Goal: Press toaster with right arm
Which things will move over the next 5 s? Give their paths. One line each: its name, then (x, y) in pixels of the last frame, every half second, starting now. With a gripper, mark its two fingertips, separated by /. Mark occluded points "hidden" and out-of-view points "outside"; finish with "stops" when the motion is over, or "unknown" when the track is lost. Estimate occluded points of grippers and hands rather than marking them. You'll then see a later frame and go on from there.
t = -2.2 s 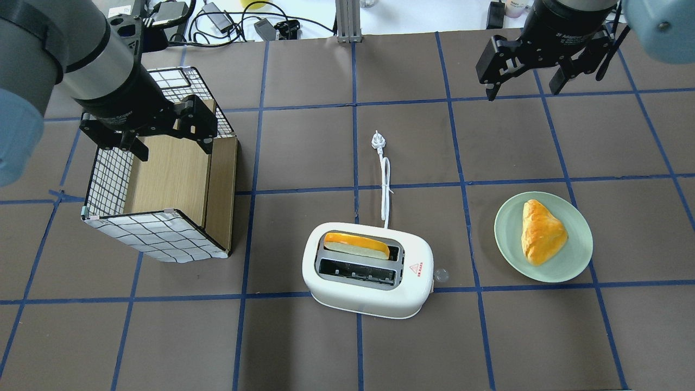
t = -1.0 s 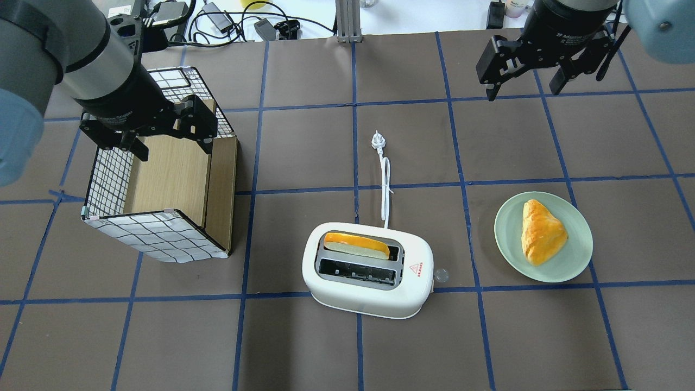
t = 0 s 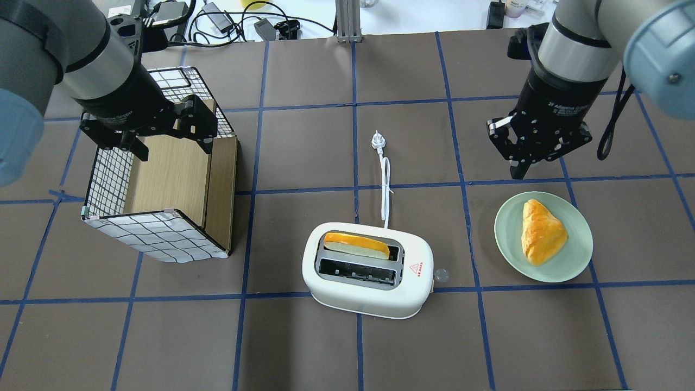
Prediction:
robot's right gripper: (513, 174)/(517, 174) (480, 216)/(481, 216) (460, 247)/(461, 247) (456, 262)/(456, 262) (449, 268)/(449, 268) (447, 280)/(447, 280) (443, 284)/(443, 284) (441, 280)/(442, 280) stops

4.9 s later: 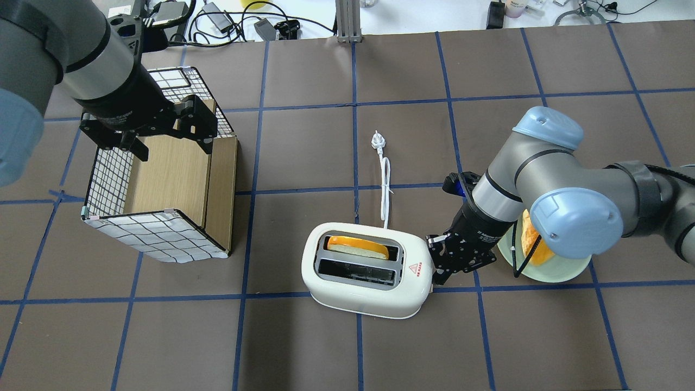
robot's right gripper: (437, 280)/(438, 280) (436, 284)/(437, 284) (442, 275)/(442, 275) (457, 249)/(457, 249) (486, 191)/(499, 192) (485, 114)/(538, 113) (501, 104)/(561, 95) (490, 97)/(549, 91) (483, 111)/(540, 105) (493, 112)/(551, 104) (494, 112)/(553, 105)

